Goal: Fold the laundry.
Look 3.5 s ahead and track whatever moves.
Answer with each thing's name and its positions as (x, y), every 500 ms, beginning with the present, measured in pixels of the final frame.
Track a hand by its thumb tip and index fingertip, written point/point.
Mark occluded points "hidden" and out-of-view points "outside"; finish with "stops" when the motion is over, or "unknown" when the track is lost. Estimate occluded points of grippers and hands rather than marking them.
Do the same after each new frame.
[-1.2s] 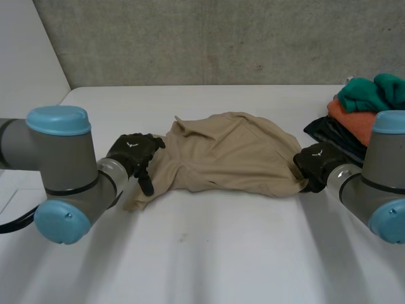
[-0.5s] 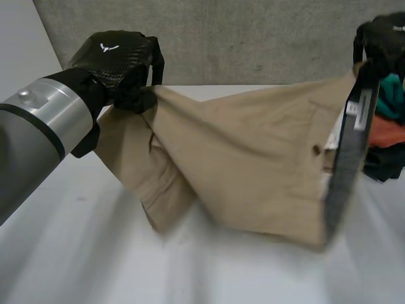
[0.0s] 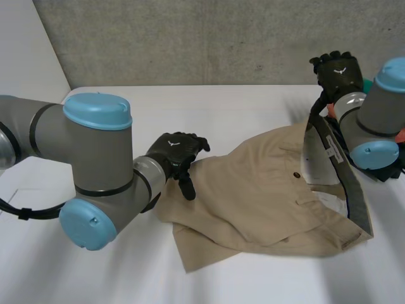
tan shorts: (268, 194) (268, 194) (264, 191) (248, 178) (227, 160) (219, 172) (227, 202) (225, 195)
left robot hand: (190, 197)/(208, 149) (164, 220)/(184, 168) (179, 239)/(199, 192) (181, 216)/(197, 178) (169, 188)/(180, 164) (156, 209)/(171, 190) (146, 238)/(169, 212) (144, 195)/(163, 170)
right robot hand: (313, 115)/(312, 61) (314, 196)/(295, 147) (306, 208)/(291, 177) (299, 178)/(291, 157) (289, 178)/(279, 158) (291, 213)/(277, 194) (302, 236)/(284, 218) (297, 193)/(281, 174)

